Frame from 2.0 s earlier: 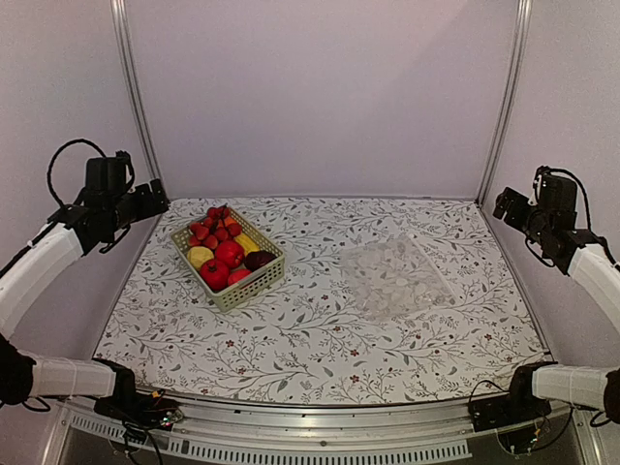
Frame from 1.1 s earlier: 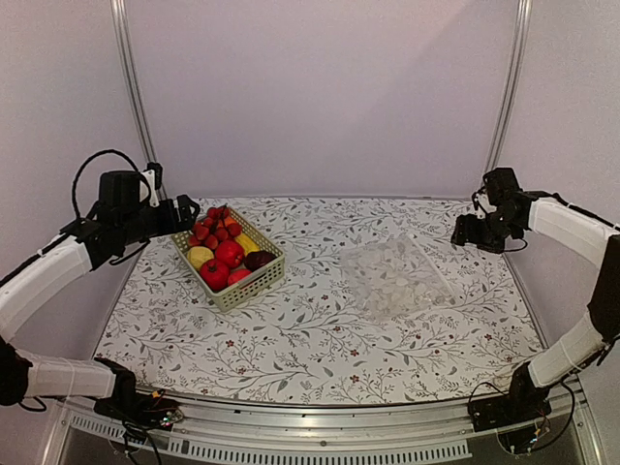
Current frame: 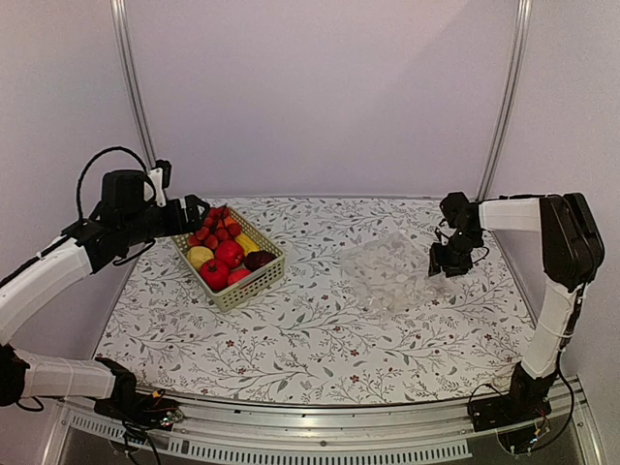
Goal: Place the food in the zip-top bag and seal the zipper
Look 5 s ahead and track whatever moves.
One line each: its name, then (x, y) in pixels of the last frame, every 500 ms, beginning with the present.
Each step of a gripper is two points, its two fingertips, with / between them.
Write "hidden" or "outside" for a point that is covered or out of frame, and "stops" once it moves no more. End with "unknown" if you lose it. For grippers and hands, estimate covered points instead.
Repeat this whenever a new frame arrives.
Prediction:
clear zip-top bag with white dots: (394, 274) (394, 274) (393, 274) (392, 274) (392, 274) (392, 274) (392, 274) (392, 272) (380, 251) (364, 225) (364, 200)
robot's left gripper: (177, 214)/(209, 208) (191, 216)/(222, 213) (222, 212)/(255, 214) (262, 217)/(294, 217) (323, 258)/(351, 247) (339, 269)/(369, 256) (346, 283)/(373, 273) (363, 278)/(365, 277) (366, 235)/(366, 235) (347, 203)/(347, 203) (334, 171)/(334, 171)
robot's right gripper: (430, 274)/(446, 275) (434, 274)/(440, 275) (435, 276)/(435, 276) (418, 280)/(423, 280) (428, 240)/(453, 241) (442, 238)/(472, 240) (447, 236)/(476, 239) (450, 235)/(479, 240) (459, 229)/(487, 237) (455, 213)/(479, 231) (434, 205)/(444, 232)

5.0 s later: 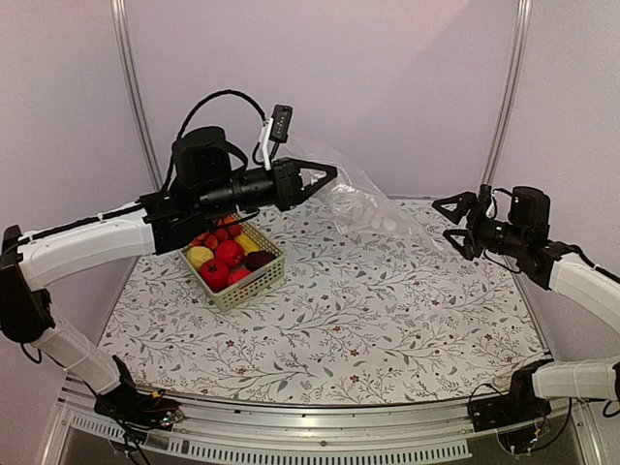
clear zip-top bag with white dots: (364, 200) (361, 192) (362, 191) (359, 186) (353, 206) (351, 216) (362, 217) (400, 225) (389, 214) (380, 206) (375, 212)
robot's left gripper: (334, 171)/(334, 171) (330, 160)/(330, 160) (330, 160)/(330, 160) (323, 147)/(323, 147) (325, 186)/(325, 186) (321, 197)/(321, 197) (284, 218)/(309, 216) (246, 184)/(273, 183) (303, 161)/(317, 164) (320, 156)/(326, 158) (323, 153)/(325, 154)
robot's right gripper: (434, 205)/(444, 232) (429, 190)/(430, 224) (429, 171)/(426, 206) (414, 188)/(411, 226) (416, 180)/(411, 206) (410, 197)/(409, 203) (417, 182)/(417, 182) (413, 178)/(413, 178) (435, 146)/(435, 146) (433, 142)/(433, 142) (430, 152)/(430, 152)

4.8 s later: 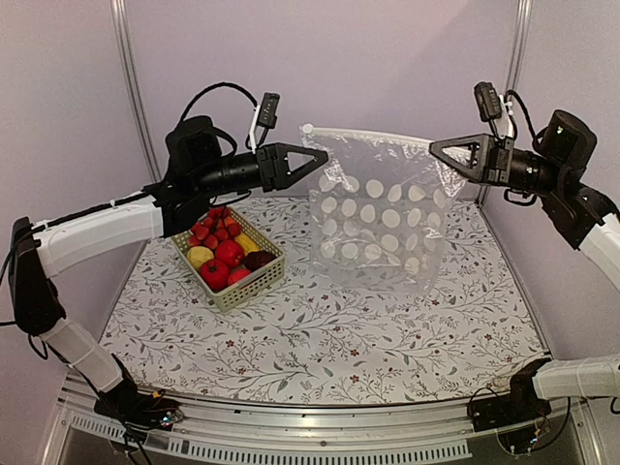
clear zip-top bag with white dots: (377, 208) (371, 219) (354, 251) (357, 277) (362, 291) (366, 295) (367, 293) (360, 283) (350, 274) (345, 273) (333, 267)
robot's left gripper: (323, 155)/(327, 157) (324, 155)/(324, 155) (325, 196)/(325, 196) (352, 234)/(352, 234) (359, 242)/(359, 242) (361, 242)/(361, 242) (360, 241)/(360, 241) (356, 238)/(356, 238) (349, 235)/(349, 235) (339, 230)/(339, 230) (316, 212)/(316, 212)
robot's right gripper: (432, 148)/(432, 148) (428, 154)/(426, 156) (415, 186)/(433, 191) (367, 218)/(379, 214) (352, 229)/(360, 226) (349, 224)/(351, 223) (350, 222)/(350, 222) (350, 222)/(350, 222) (348, 221)/(349, 221) (346, 222)/(347, 222) (351, 225)/(351, 224)

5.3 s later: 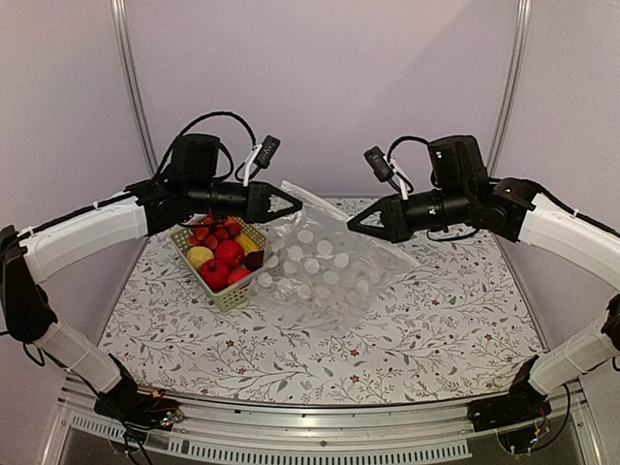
clear zip-top bag with white dots: (324, 262) (305, 254) (290, 252) (279, 252) (279, 254) (303, 264) (323, 273) (325, 273) (336, 258) (361, 232) (364, 247)
robot's left gripper: (299, 204)/(299, 204) (273, 195)/(273, 195) (256, 193)/(256, 193) (250, 195)/(250, 195) (264, 209)/(264, 209) (300, 222)/(300, 222) (312, 228)/(312, 228) (314, 227)/(314, 227) (306, 214)/(321, 217) (279, 209)/(311, 206) (310, 241)/(340, 236)
robot's right gripper: (352, 225)/(352, 225) (354, 224)/(355, 224) (358, 226)/(359, 226) (361, 227)/(362, 227) (365, 226)/(383, 217) (352, 223)/(368, 213) (351, 231)/(362, 223) (348, 239)/(355, 234) (362, 231)/(362, 231) (385, 216)/(385, 216) (354, 241)/(354, 241)

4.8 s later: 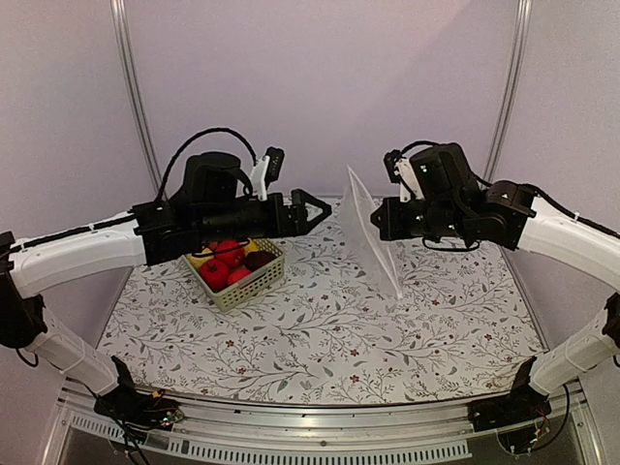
clear zip-top bag with white dots: (369, 232) (358, 264) (358, 269) (358, 271) (356, 272) (355, 274) (363, 278) (373, 275) stops
robot's left gripper: (299, 216)/(330, 211) (311, 247)/(338, 242) (312, 257)/(330, 251) (318, 258)/(331, 253) (333, 258)/(333, 258) (306, 272)/(306, 272) (300, 275)/(315, 276) (250, 238)/(287, 240) (195, 239)/(231, 234) (194, 252)/(230, 251) (206, 259)/(236, 260)
robot's right gripper: (372, 219)/(372, 219) (345, 249)/(345, 249) (338, 251)/(338, 251) (337, 250)/(337, 250) (343, 251)/(343, 251) (372, 249)/(372, 249) (373, 249)/(373, 249) (372, 250)/(372, 250) (368, 254)/(368, 254) stops

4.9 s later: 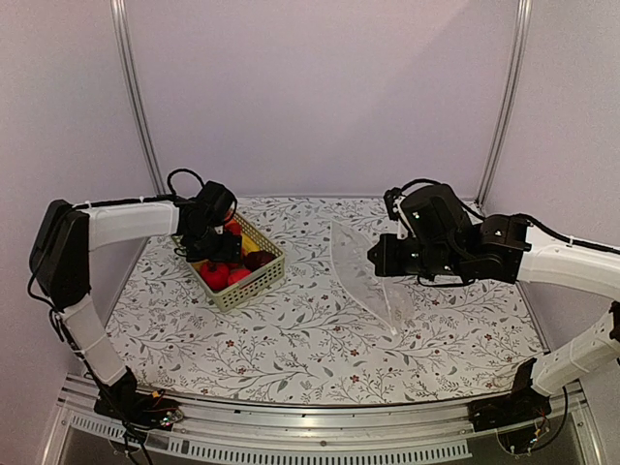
clear zip-top bag with white dots: (372, 278) (372, 278) (372, 278) (372, 278) (372, 278) (368, 280) (361, 277) stops
large red tomato: (214, 274) (214, 274) (214, 274) (215, 275) (215, 274) (210, 249) (258, 229) (318, 236) (331, 244) (360, 282) (373, 315)
robot's left gripper: (205, 257)/(236, 258) (200, 261)/(231, 263) (203, 266)/(232, 269) (204, 267)/(234, 269) (203, 265)/(228, 266) (199, 237)/(224, 236) (252, 210)/(270, 210) (315, 216)/(331, 218) (332, 226)/(351, 231) (331, 239)/(362, 250) (330, 239)/(365, 255)
robot's right gripper: (370, 255)/(370, 255) (370, 255)/(370, 255) (369, 255)/(369, 255) (368, 256)/(368, 256) (368, 257)/(368, 257) (365, 258)/(365, 258) (359, 255)/(359, 255) (352, 252)/(352, 252) (356, 245)/(356, 245) (360, 240)/(360, 240) (360, 240)/(360, 240)

